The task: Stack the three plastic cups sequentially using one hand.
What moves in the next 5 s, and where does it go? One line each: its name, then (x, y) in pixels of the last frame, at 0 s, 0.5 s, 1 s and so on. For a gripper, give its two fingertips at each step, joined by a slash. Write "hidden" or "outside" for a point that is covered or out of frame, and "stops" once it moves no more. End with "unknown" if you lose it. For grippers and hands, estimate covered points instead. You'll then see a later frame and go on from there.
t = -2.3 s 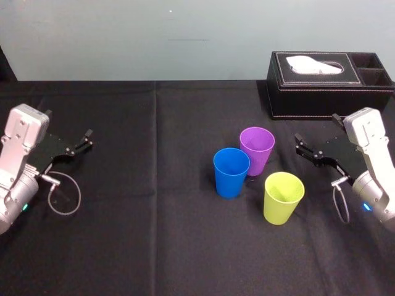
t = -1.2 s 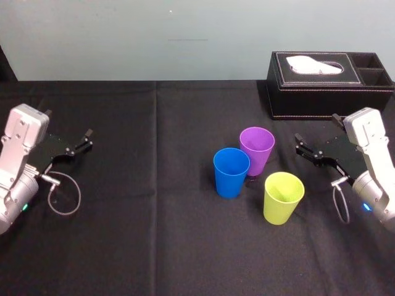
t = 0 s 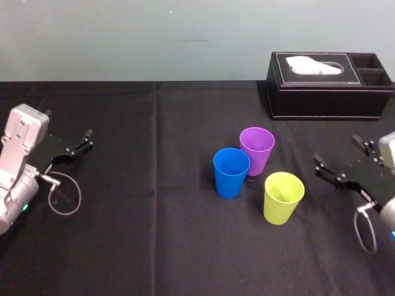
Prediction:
lime green plastic cup: (283, 197) (283, 197) (283, 197) (283, 197) (283, 197) (283, 197) (283, 197) (283, 197) (283, 197) (283, 185) (281, 143)
robot's right gripper: (316, 157)/(352, 141) (324, 196)/(359, 176) (306, 219)/(338, 195) (284, 218)/(315, 194) (272, 212)/(303, 189) (263, 201)/(293, 179) (260, 199)/(290, 177) (260, 199)/(291, 177) (263, 196)/(287, 179) (265, 188)/(287, 172) (263, 142)/(286, 125)

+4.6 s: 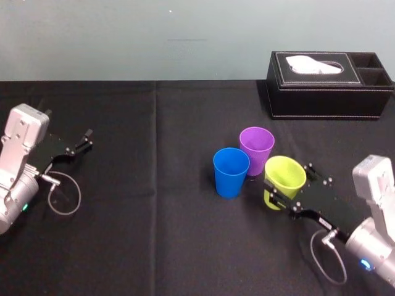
lime green plastic cup: (283, 182) (281, 134) (268, 122) (260, 117) (257, 123) (255, 130) (255, 136) (256, 141) (256, 146) stops
robot's right gripper: (265, 181)/(288, 164) (262, 132)/(285, 116) (249, 110)/(271, 96) (246, 113)/(267, 100) (242, 122)/(263, 109) (242, 129)/(262, 116) (241, 135)/(261, 121) (238, 137)/(265, 119) (241, 136)/(268, 117) (263, 163)/(291, 141) (258, 217)/(283, 192)

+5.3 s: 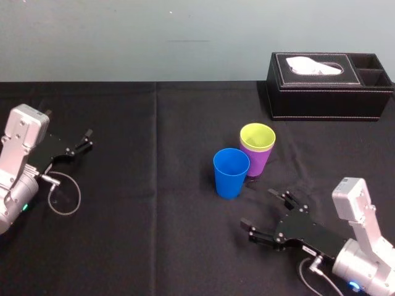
blue plastic cup: (231, 172) (231, 172) (231, 172) (231, 171) (231, 171) (231, 171) (231, 171) (231, 168) (231, 164) (231, 161) (244, 137)
robot's right gripper: (240, 220)/(266, 194) (226, 206)/(252, 181) (217, 193)/(244, 169) (218, 188)/(245, 166) (217, 181)/(244, 160) (211, 177)/(239, 155) (210, 175)/(238, 154) (213, 173)/(235, 155) (214, 172)/(234, 156) (214, 162)/(235, 144) (226, 127)/(247, 109)

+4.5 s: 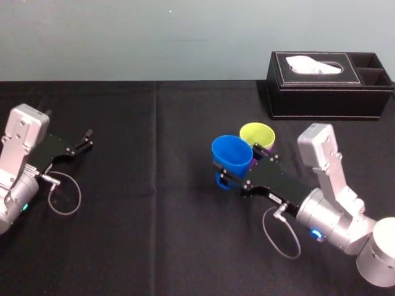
blue plastic cup: (231, 161) (244, 137) (257, 113) (259, 111) (258, 118) (257, 126) (256, 133) (257, 142) stops
robot's right gripper: (214, 162)/(235, 144) (226, 127)/(247, 109) (240, 111)/(260, 95) (242, 110)/(263, 95) (242, 116)/(262, 102) (240, 127)/(260, 114) (240, 130)/(260, 117) (237, 133)/(264, 114) (249, 119)/(278, 101) (291, 112)/(325, 104) (292, 127)/(326, 119)

